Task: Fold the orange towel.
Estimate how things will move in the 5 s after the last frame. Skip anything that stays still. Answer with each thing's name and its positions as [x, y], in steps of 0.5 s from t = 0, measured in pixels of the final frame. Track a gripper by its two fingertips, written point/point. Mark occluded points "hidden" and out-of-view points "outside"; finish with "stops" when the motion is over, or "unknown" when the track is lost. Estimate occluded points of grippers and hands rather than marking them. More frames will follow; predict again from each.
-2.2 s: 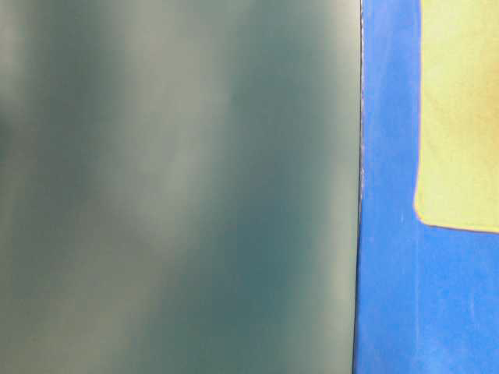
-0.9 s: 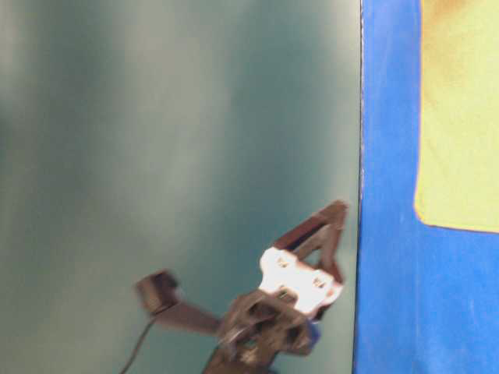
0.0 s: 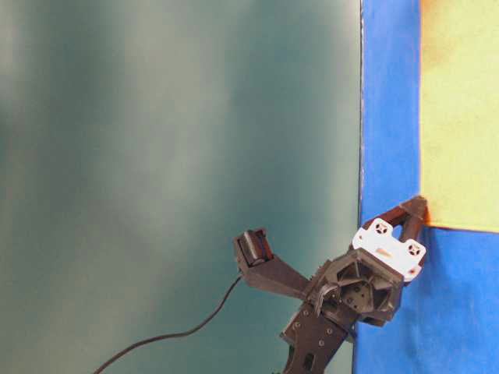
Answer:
orange towel: [462, 111] [458, 110] [453, 108] [460, 110] [484, 117] [497, 148] [497, 164] [497, 164] [497, 152] [497, 133] [493, 132]
robot's left gripper: [418, 202]/[421, 198] [416, 203]/[417, 201] [390, 198]/[392, 196] [398, 197]/[400, 196] [478, 206]/[482, 206] outside outside outside [415, 206]/[455, 205] [476, 215]/outside outside

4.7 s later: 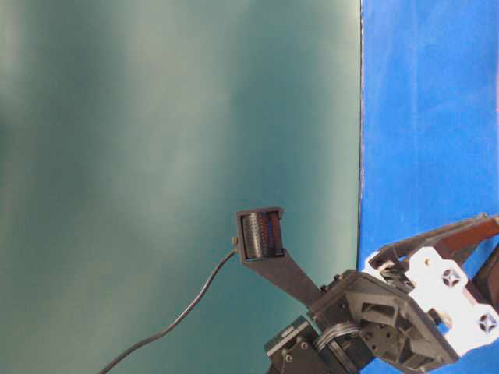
orange towel: [497, 125] [490, 136] [482, 148] [443, 136] [423, 118] [417, 96] [410, 76] [414, 45] [456, 23] [444, 94] [444, 105]
robot's left gripper: [486, 217]/outside outside [464, 220]/[469, 220] [350, 214]/[352, 214] [347, 205]/[350, 206] [342, 117]/[346, 117] [335, 63]/[339, 61] outside outside outside [482, 112]/outside
robot's right gripper: outside outside outside outside outside [283, 45]/[278, 38] [273, 128]/[267, 119] [273, 76]/[267, 68] [307, 88]/[301, 81] [338, 152]/[331, 144] [347, 163]/[326, 143]

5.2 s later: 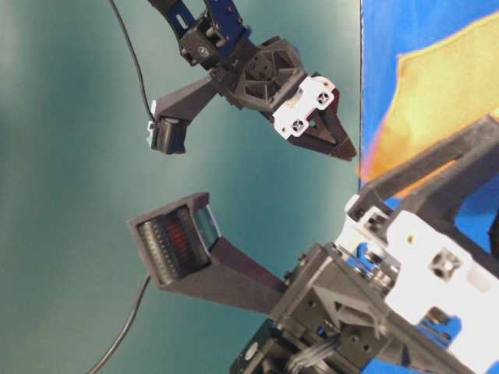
orange towel: [444, 109] [451, 125] [451, 125] [451, 125] [451, 125] [451, 125] [451, 125] [447, 125] [442, 125] [434, 123] [425, 121]
robot's left gripper: [482, 116]/outside [367, 202]/[401, 220] [274, 305]/[277, 319] [266, 346]/[266, 363] [283, 252]/[294, 243] [364, 215]/[383, 192] [388, 199]/[401, 185] [401, 187]/[403, 186] [376, 190]/[378, 188] [367, 193]/[369, 191] [346, 185]/[349, 184]
robot's right gripper: [349, 164]/[325, 142] [316, 130]/[296, 111] [266, 11]/[257, 14] outside [316, 29]/[302, 16] [398, 74]/[377, 54] [418, 80]/[400, 63] [413, 79]/[406, 72] [397, 76]/[390, 68] [378, 84]/[372, 76] [346, 73]/[340, 66]

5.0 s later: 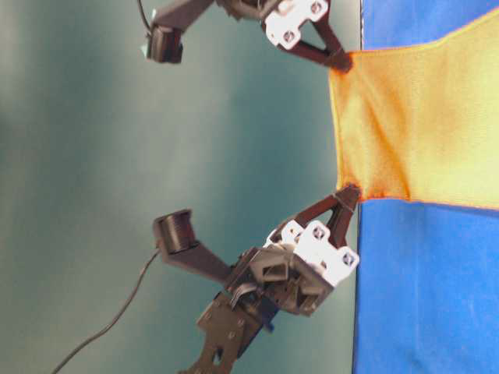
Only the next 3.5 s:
orange towel: [425, 121] [444, 115] [468, 113] stops
robot's left gripper: [347, 185]/[349, 184] [406, 205]/[410, 205] outside [467, 208]/outside [330, 269]/[359, 293] outside outside outside
robot's right gripper: [346, 73]/[340, 66] [404, 29]/[396, 28] [496, 4]/[483, 6] outside/[476, 12] outside outside outside outside

